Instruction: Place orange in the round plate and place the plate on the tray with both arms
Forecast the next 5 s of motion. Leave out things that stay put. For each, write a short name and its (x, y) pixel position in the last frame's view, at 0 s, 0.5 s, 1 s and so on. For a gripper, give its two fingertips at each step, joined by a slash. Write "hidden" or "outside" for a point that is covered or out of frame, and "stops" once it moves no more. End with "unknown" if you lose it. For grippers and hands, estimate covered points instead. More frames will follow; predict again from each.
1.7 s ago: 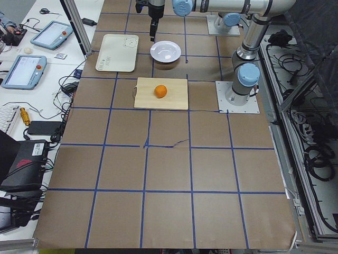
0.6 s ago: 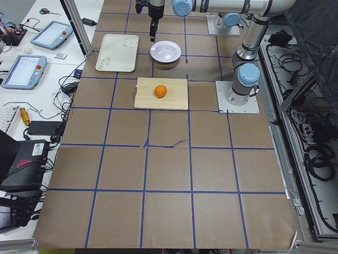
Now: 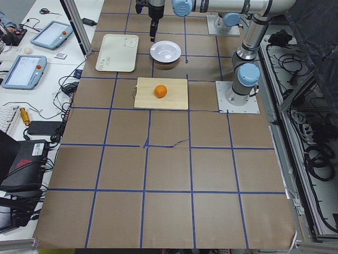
orange: (161, 91) (161, 91) (161, 91) (161, 91) (161, 91) (161, 91) (161, 91) (160, 91) (160, 91) (158, 84) (153, 64)
robot's left gripper: (153, 42)/(156, 32) (154, 42)/(156, 32) (155, 43)/(158, 33) (158, 45)/(161, 35) (162, 64)/(168, 54) (160, 83)/(168, 74) (158, 89)/(166, 81) (157, 92)/(165, 85) (157, 94)/(164, 88) (155, 92)/(161, 85) (151, 70)/(155, 62)

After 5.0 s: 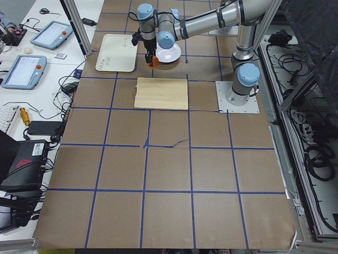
orange: (153, 62) (157, 57) (162, 51) (163, 49) stops
robot's left gripper: (152, 67)/(155, 60) (161, 48)/(162, 40) (164, 52)/(165, 44) (164, 54)/(165, 44) (157, 46)/(158, 36) (160, 36)/(160, 27) (161, 35)/(162, 26) (158, 38)/(159, 28) (155, 39)/(156, 28) stops
robot's right gripper: outside outside outside outside (160, 2)/outside (157, 13)/(158, 10) (157, 28)/(156, 27) (156, 36)/(155, 36) (159, 43)/(157, 43) (160, 45)/(159, 45) (161, 46)/(160, 46)

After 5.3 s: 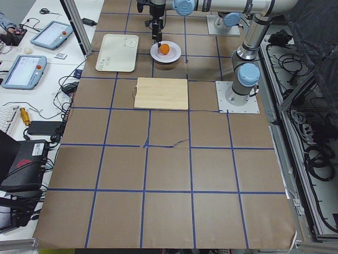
orange: (165, 49) (161, 49) (157, 48) (147, 44) (134, 38) (126, 36) (125, 41) (124, 45) (123, 47) (121, 46) (119, 46)
white round plate: (166, 51) (164, 50) (162, 48) (152, 44) (140, 38) (130, 36) (126, 40) (122, 44) (120, 46) stops
robot's right gripper: (161, 47)/(160, 47) (161, 49)/(161, 49) (159, 47)/(159, 47) (155, 40)/(155, 40) (140, 31)/(140, 32) (126, 33)/(126, 33) (121, 37)/(121, 37) (120, 40)/(120, 40) (120, 41)/(120, 41) (119, 34)/(119, 33) (120, 26)/(120, 24)

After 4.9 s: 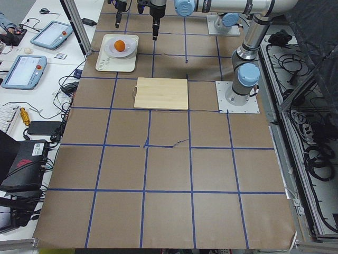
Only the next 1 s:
robot's right gripper: (119, 29)/(119, 27) (132, 16)/(133, 12) (151, 6)/(152, 0)

